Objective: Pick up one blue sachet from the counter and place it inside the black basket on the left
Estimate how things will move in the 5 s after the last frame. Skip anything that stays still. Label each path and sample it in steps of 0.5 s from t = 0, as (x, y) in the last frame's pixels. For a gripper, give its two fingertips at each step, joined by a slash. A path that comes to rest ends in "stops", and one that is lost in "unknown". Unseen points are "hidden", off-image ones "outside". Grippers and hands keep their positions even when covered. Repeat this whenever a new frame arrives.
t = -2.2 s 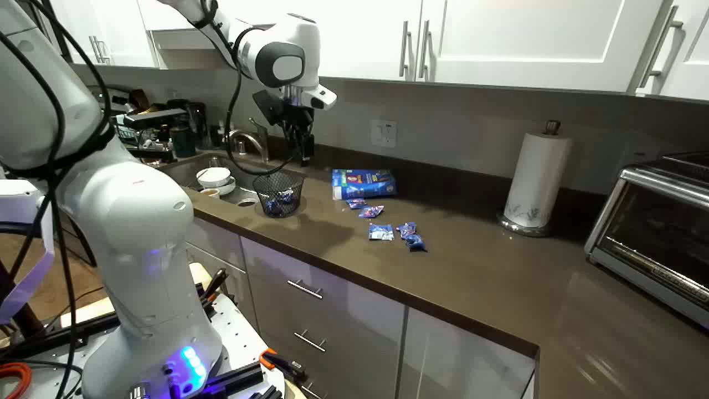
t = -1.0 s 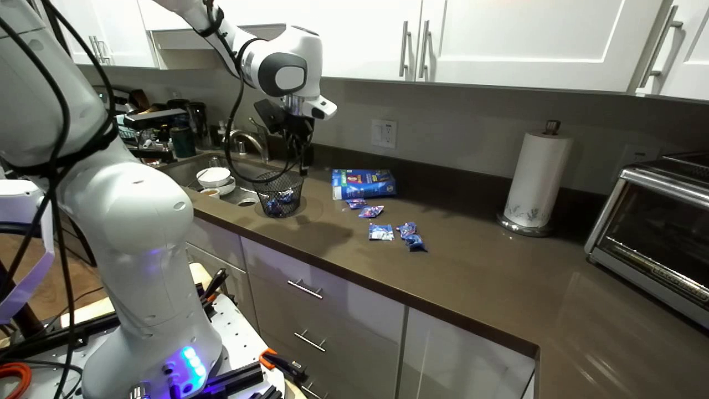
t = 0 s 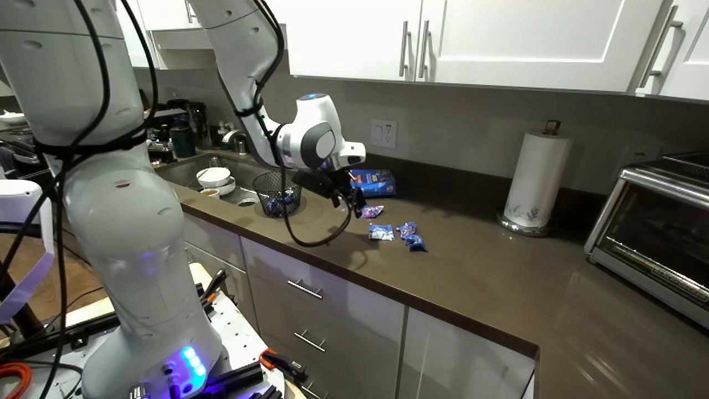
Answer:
blue sachet: (407, 231) (407, 231) (407, 231) (412, 231) (418, 231) (420, 231) (420, 231) (420, 231) (421, 231) stops
light blue sachet: (381, 232) (381, 232) (381, 232) (387, 232) (393, 233) stops
gripper: (359, 216)/(339, 207) (401, 212)/(378, 209) (413, 232)/(391, 231) (418, 234)/(405, 233) (417, 227)/(416, 227) (420, 212)/(417, 212) (425, 212)/(411, 212) (423, 215)/(401, 215) (422, 221)/(406, 221) (428, 228)/(413, 228) (425, 231)/(423, 231)

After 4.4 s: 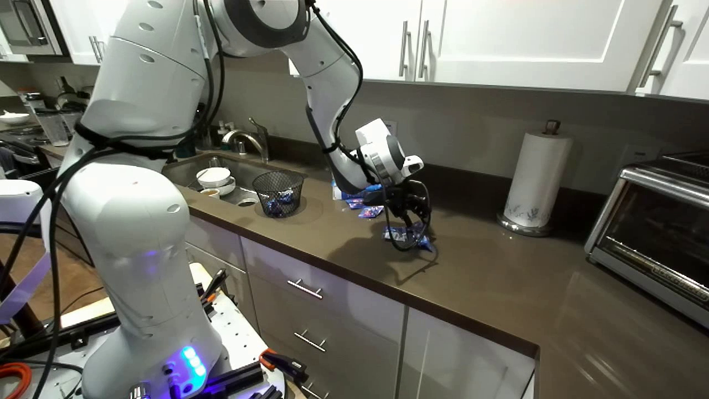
blue sachet: (421, 231) (425, 232) (429, 233) (430, 233) (429, 232) (429, 232) (429, 232) (429, 233) (409, 226) (388, 220) (350, 209)
gripper: (427, 226)/(411, 226) (426, 231)/(422, 231) (423, 226)/(422, 226) (422, 215)/(417, 216) (436, 211)/(418, 212) (438, 224)/(414, 223) (437, 231)/(420, 230) (433, 232)/(426, 232) (423, 227)/(418, 227) (395, 217)/(390, 217) (349, 211)/(345, 211)

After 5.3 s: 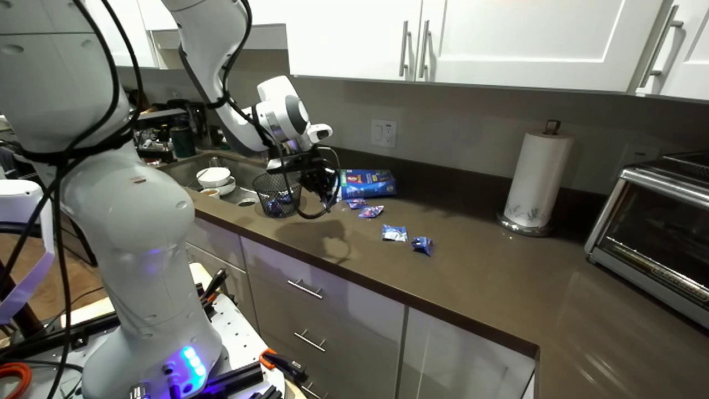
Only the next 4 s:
blue sachet: (328, 203) (306, 184) (283, 164) (285, 158) (281, 163) (275, 172) (271, 177) (275, 198) (275, 201)
gripper: (331, 201)/(327, 201) (300, 183)/(295, 184) (284, 166)/(279, 166) (287, 159)/(282, 158) (283, 164)/(278, 163) (276, 172)/(271, 171) (273, 177)/(268, 176) (267, 179)/(250, 177) (268, 176)/(242, 176)

